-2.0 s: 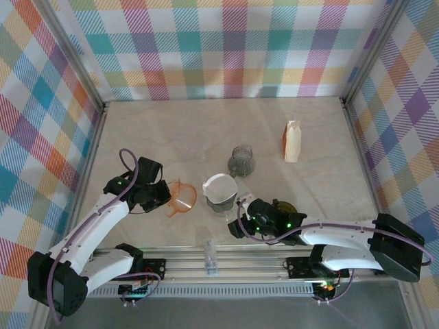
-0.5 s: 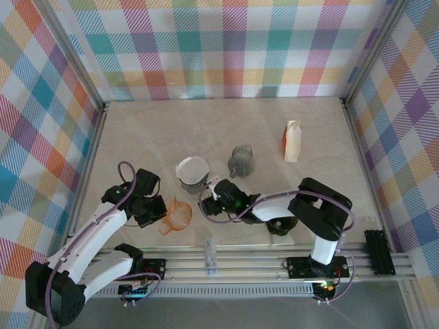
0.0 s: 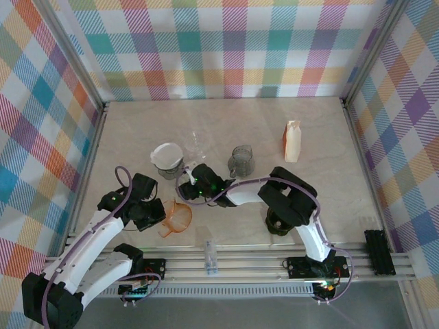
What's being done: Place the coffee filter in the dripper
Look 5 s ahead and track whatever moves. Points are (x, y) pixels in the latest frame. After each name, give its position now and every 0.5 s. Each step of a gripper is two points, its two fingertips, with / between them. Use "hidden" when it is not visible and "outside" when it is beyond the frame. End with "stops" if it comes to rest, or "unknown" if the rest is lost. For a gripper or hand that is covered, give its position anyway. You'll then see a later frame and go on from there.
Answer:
orange glass pitcher: (176, 217) (181, 216) (192, 213) (219, 204) (221, 206) stops
dark green dripper: (282, 217) (282, 217) (282, 217) (282, 217) (282, 217) (282, 217) (282, 217) (282, 217) (277, 212) (253, 195) (222, 193)
robot's left gripper: (160, 218)/(161, 218) (160, 218)/(161, 218) (177, 210)/(178, 210) (206, 198)/(207, 198) (210, 199)/(212, 200) (208, 196)/(219, 199) (190, 188)/(216, 189) (173, 196)/(198, 195) (163, 198)/(189, 196) (143, 201)/(169, 196) (128, 204)/(154, 197)
robot's right gripper: (178, 188)/(189, 181) (176, 191)/(188, 182) (203, 189)/(217, 182) (244, 182)/(262, 178) (258, 190)/(278, 188) (260, 183)/(279, 185) (261, 191)/(278, 192) (260, 216)/(274, 214) (268, 214)/(269, 214) (250, 192)/(251, 192) (221, 189)/(222, 189)

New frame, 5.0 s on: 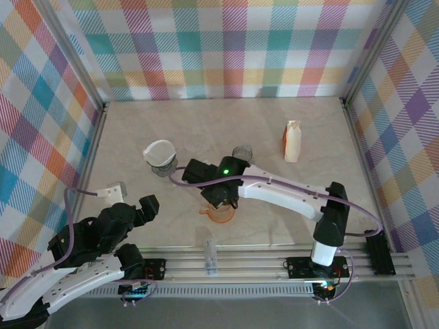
robot's left gripper: (128, 204)/(153, 197) (126, 204)/(152, 198) (127, 204)/(153, 198) (141, 201)/(167, 196) (154, 198)/(180, 194) (155, 198)/(181, 195) (156, 197)/(182, 193) stops
robot's right gripper: (220, 190)/(220, 189) (214, 200)/(214, 200) (207, 209)/(219, 194) (228, 176)/(247, 166) (273, 149)/(288, 152) (283, 139)/(290, 141) (283, 134)/(290, 136) (286, 136)/(290, 137) (288, 136)/(289, 136) (290, 137)/(290, 137) (277, 144)/(277, 144)

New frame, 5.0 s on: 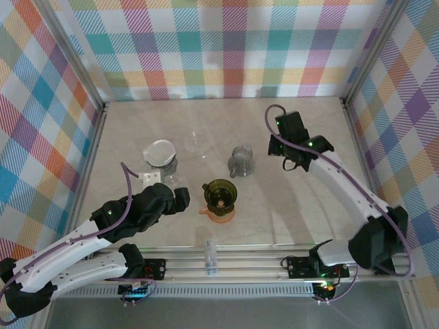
white paper coffee filter: hidden (250, 169) (235, 188) (228, 188) (223, 192) stops
robot's left gripper: (157, 195)/(184, 192) (156, 196)/(182, 193) (154, 197)/(181, 194) (154, 198)/(180, 195) (155, 198)/(181, 195) (156, 199)/(182, 196) (159, 199)/(185, 197) (191, 188)/(210, 189) (198, 192)/(209, 193) (196, 193)/(207, 194) (193, 193)/(206, 194)
robot's right gripper: (279, 142)/(279, 142) (251, 168)/(251, 168) (237, 184)/(237, 184) (221, 188)/(221, 188) (217, 194)/(217, 194) (216, 197)/(216, 196) (213, 197)/(225, 188) (234, 189)/(249, 181) (237, 189)/(251, 183) (230, 186)/(237, 182) (230, 186)/(233, 185)

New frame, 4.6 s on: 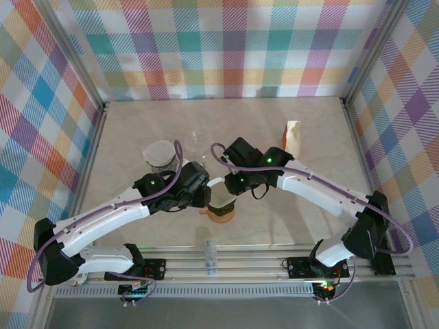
robot's right gripper: (231, 186)/(236, 183) (230, 186)/(234, 185) (225, 189)/(239, 182) (219, 192)/(236, 184) (220, 197)/(236, 189) stops

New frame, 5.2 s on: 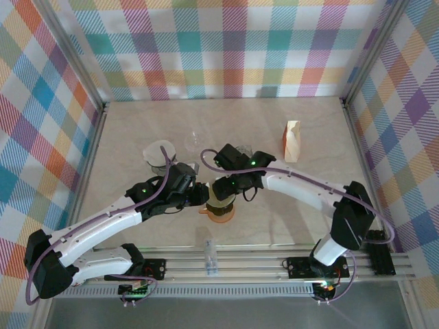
grey glass pitcher: (241, 161) (241, 161) (241, 161) (241, 161) (241, 161) (241, 161) (247, 166) (261, 183) (270, 198) stops
robot's left gripper: (202, 193)/(207, 193) (202, 193)/(208, 193) (199, 193)/(210, 192) (187, 190)/(208, 186) (169, 192)/(192, 187) (166, 199)/(188, 192) (166, 201)/(188, 194) (166, 203)/(188, 197) (166, 203)/(188, 197) (163, 204)/(186, 198) (159, 206)/(182, 200)
robot's right gripper: (220, 192)/(237, 184) (231, 181)/(250, 173) (237, 183)/(257, 176) (244, 183)/(264, 178) (252, 165)/(270, 167) (247, 154)/(259, 158) (255, 159)/(256, 159) (275, 176)/(276, 176) (279, 193)/(285, 194) (263, 177)/(281, 179) (216, 144)/(231, 146)

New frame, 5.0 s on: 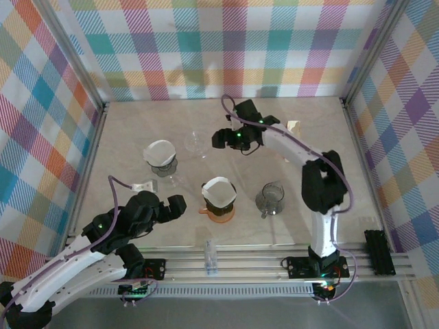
clear glass dripper: (197, 144) (197, 144) (197, 144) (200, 144) (222, 154) (244, 164) (250, 166) stops
robot's left gripper: (159, 206)/(182, 200) (158, 207)/(181, 200) (157, 210)/(180, 203) (156, 209)/(179, 203) (157, 209)/(180, 203) (158, 210)/(181, 203) (158, 212)/(182, 205) (160, 213)/(183, 207) (161, 224)/(181, 216) (169, 227)/(187, 219) (170, 222)/(188, 213)
robot's right gripper: (215, 144)/(231, 146) (205, 142)/(218, 143) (205, 144)/(213, 145) (211, 144)/(212, 144) (235, 146)/(236, 147) (259, 166)/(260, 166) (257, 162)/(264, 163) (256, 161)/(271, 162) (249, 198)/(264, 195) (237, 224)/(251, 218) (228, 228)/(242, 221)

